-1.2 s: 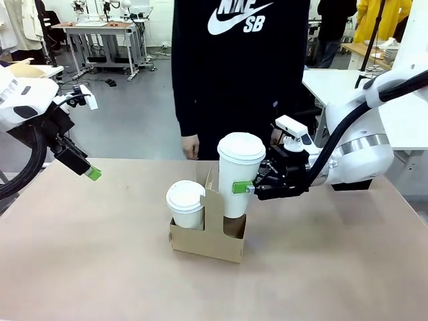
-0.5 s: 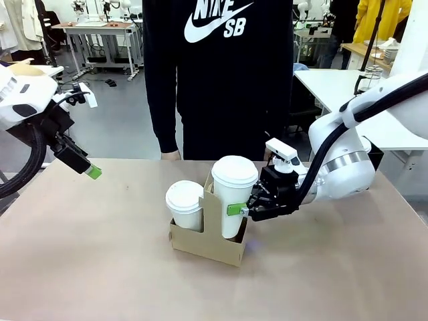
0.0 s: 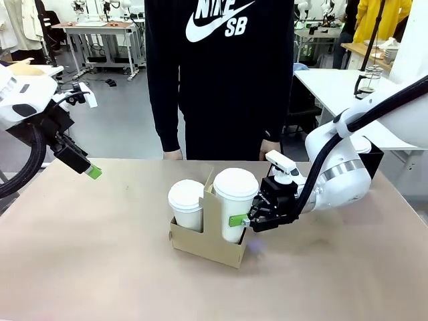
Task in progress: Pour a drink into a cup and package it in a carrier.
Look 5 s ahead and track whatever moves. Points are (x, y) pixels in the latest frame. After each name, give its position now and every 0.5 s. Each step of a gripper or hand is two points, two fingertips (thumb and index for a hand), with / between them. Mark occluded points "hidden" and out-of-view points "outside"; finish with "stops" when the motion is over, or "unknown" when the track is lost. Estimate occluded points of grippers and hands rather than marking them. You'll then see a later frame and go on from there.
white lidded paper cup: (235, 207) (234, 215) (234, 220) (234, 221) (235, 222) (235, 222) (235, 222) (235, 222) (235, 222) (235, 222) (236, 198)
white lidded paper cup: (189, 211) (188, 212) (190, 210) (192, 209) (190, 211) (190, 211) (190, 211) (190, 211) (190, 211) (190, 211) (194, 191)
brown cardboard cup carrier: (209, 225) (209, 225) (210, 224) (209, 223) (209, 225) (209, 225) (209, 225) (209, 225) (209, 225) (209, 225) (212, 202)
hand on the left: (182, 168)/(177, 173) (195, 162)/(191, 167) (201, 161)/(197, 165) (202, 160)/(197, 164) (202, 159)/(198, 163) (203, 159)/(198, 163) (203, 159)/(199, 163) (204, 159)/(199, 163) (221, 137)/(217, 142) (224, 163)/(213, 165) (221, 165)/(208, 166)
hand on the right: (261, 160)/(266, 165) (273, 159)/(278, 162) (275, 159)/(280, 161) (276, 159)/(280, 161) (275, 159)/(280, 161) (275, 160)/(280, 161) (276, 159)/(281, 161) (277, 159)/(282, 161) (278, 158)/(282, 161) (279, 156)/(281, 159) (276, 152)/(277, 155)
robot's right gripper: (215, 201)/(229, 219) (216, 210)/(229, 228) (217, 213)/(231, 233) (225, 209)/(238, 231) (256, 202)/(268, 224) (305, 194)/(307, 209) (328, 195)/(326, 202) stops

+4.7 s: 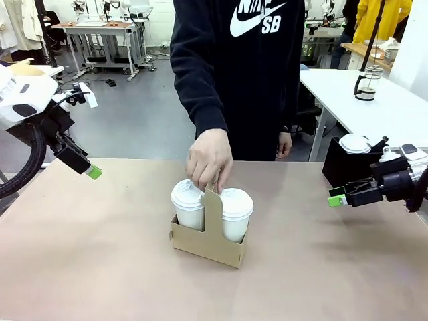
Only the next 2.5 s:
white lidded paper cup: (235, 222) (237, 182) (282, 114) (348, 92) (386, 87) (390, 87)
white lidded paper cup: (190, 211) (197, 177) (278, 122) (328, 86) (368, 88) (373, 88)
brown cardboard cup carrier: (209, 225) (215, 187) (279, 124) (336, 94) (379, 88) (381, 89)
hand on the left: (219, 191)/(202, 190) (221, 148)/(213, 150) (294, 86)/(290, 92) (352, 62)/(348, 68) (396, 57)/(393, 63) (402, 59)/(408, 57)
hand on the right: (279, 155)/(280, 158) (275, 149)/(274, 152) outside (278, 117)/(276, 120) outside outside

